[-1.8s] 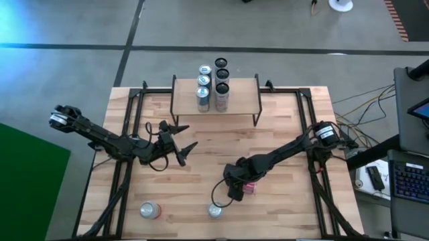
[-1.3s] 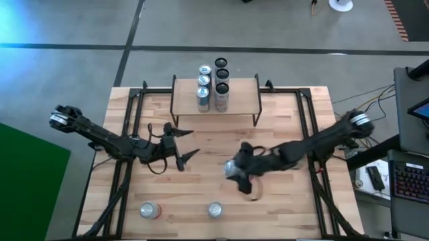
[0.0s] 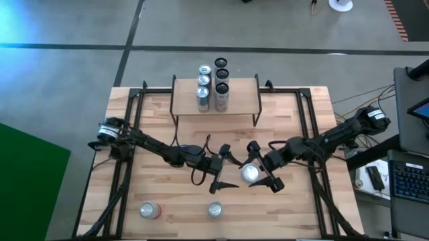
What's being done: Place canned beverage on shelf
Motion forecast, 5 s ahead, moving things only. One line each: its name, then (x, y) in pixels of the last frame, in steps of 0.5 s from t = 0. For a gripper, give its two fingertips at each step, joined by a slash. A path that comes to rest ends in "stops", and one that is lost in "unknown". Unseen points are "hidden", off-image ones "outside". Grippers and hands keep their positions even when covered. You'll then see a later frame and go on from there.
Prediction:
pink and silver beverage can: (249, 173) (246, 174) (242, 175) (244, 171) (247, 159) (244, 150) (243, 148) (250, 136) (247, 110) (241, 84) (238, 79)
robot's left gripper: (245, 167)/(240, 186) (247, 162)/(242, 181) (254, 171)/(248, 189) (253, 173)/(247, 188) (250, 151)/(252, 166) (245, 139)/(251, 153) (245, 139)/(251, 153) (242, 140)/(247, 154) (219, 129)/(224, 142) (201, 121)/(208, 134) (200, 118)/(208, 131)
robot's right gripper: (249, 184)/(240, 169) (245, 183)/(237, 168) (240, 186)/(232, 171) (241, 189)/(232, 173) (242, 169)/(238, 151) (236, 155)/(240, 139) (237, 154)/(241, 140) (244, 146)/(246, 131) (243, 112)/(244, 100) (235, 88)/(235, 78) (235, 82)/(234, 74)

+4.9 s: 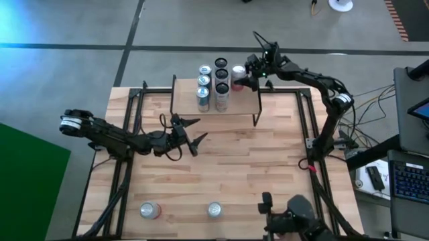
robot's left gripper: (200, 120)/(208, 132) (199, 112)/(208, 124) stops
robot's right gripper: (234, 82)/(234, 73) (235, 83)/(234, 74) (234, 82)/(233, 72) (235, 78)/(236, 68) (241, 81)/(243, 71) (237, 82)/(239, 71) (233, 80)/(233, 70) (233, 79)/(232, 68) (234, 78)/(234, 66) (239, 77)/(240, 65) (242, 73)/(245, 61)

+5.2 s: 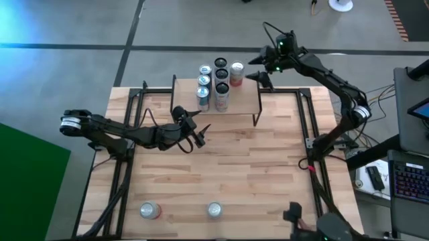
pink and silver beverage can: (215, 210) (215, 210) (215, 210) (215, 210) (215, 210) (215, 210) (218, 207) (216, 200) (216, 196) (219, 199) (221, 199)
robot's left gripper: (202, 111)/(210, 123) (203, 112)/(211, 124) (207, 129)/(213, 143) (206, 162)/(210, 178) (206, 188)/(209, 204) (206, 200)/(209, 216) (207, 194)/(211, 209) (206, 193)/(210, 209) (207, 189)/(212, 205) (208, 187)/(213, 202) (209, 184)/(215, 198)
robot's right gripper: (246, 76)/(248, 64) (250, 95)/(250, 83) (251, 139)/(249, 124) (251, 182)/(243, 166) (233, 210)/(225, 193) (219, 220)/(212, 203) (218, 219)/(212, 205) (211, 201)/(210, 185) (214, 205)/(212, 189) (219, 209)/(215, 193) (220, 211)/(216, 194)

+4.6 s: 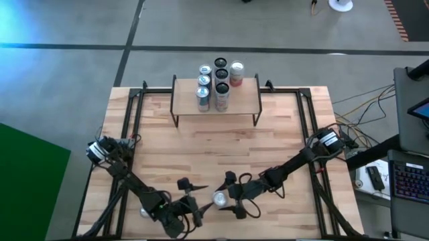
robot's left gripper: (208, 186)/(214, 201) (209, 184)/(214, 198) (207, 185)/(213, 200) (210, 190)/(214, 206) (211, 189)/(216, 204) (211, 185)/(216, 200) (209, 183)/(214, 198) (205, 182)/(211, 196) (205, 181)/(211, 195) stops
robot's right gripper: (219, 210)/(216, 194) (220, 210)/(216, 193) (232, 202)/(227, 185) (231, 193)/(230, 178) (227, 196)/(227, 181) (230, 201)/(229, 186) (231, 204)/(230, 189) (232, 208)/(228, 190) (231, 211)/(224, 193) (224, 214)/(218, 197) (224, 214)/(216, 197)

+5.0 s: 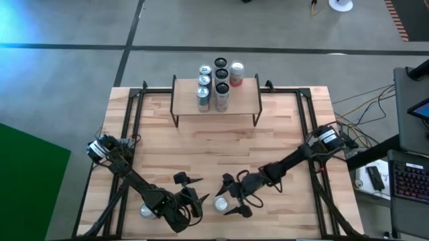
pink and silver beverage can: (221, 204) (221, 204) (223, 199) (231, 173) (239, 131) (243, 99) (235, 90) stops
robot's left gripper: (203, 179)/(209, 193) (203, 179)/(209, 193) (203, 179)/(209, 192) (201, 177)/(207, 191) (201, 176)/(208, 189) (201, 175)/(208, 188) (201, 174)/(208, 187) (201, 175)/(208, 188) (201, 174)/(208, 187) (197, 178)/(205, 191) (182, 195)/(190, 209)
robot's right gripper: (224, 214)/(216, 197) (223, 213)/(216, 199) (222, 209)/(217, 196) (228, 184)/(226, 170) (239, 135)/(242, 121) (240, 102)/(244, 91) (232, 92)/(236, 83) (234, 90)/(239, 80) (236, 90)/(241, 79) (252, 98)/(258, 87) (258, 132)/(258, 120)

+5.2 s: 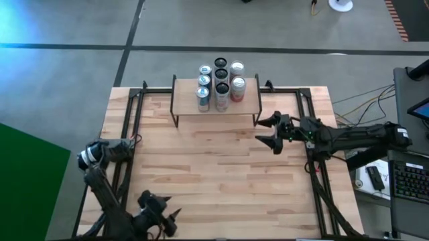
pink and silver beverage can: hidden (151, 210) (145, 207) hidden (145, 208) (145, 208) (147, 207) (148, 201) stops
robot's left gripper: (172, 197)/(181, 208) (153, 212)/(164, 220) (146, 214)/(157, 222) (166, 206)/(175, 216) (170, 174)/(178, 183) (148, 178)/(156, 186) (134, 198)/(146, 207) (135, 189)/(148, 201) (136, 188)/(151, 198) (139, 193)/(154, 204) (146, 191)/(157, 198)
robot's right gripper: (255, 136)/(256, 123) (247, 142)/(246, 128) (238, 150)/(237, 135) (237, 152)/(235, 138) (238, 157)/(236, 142) stops

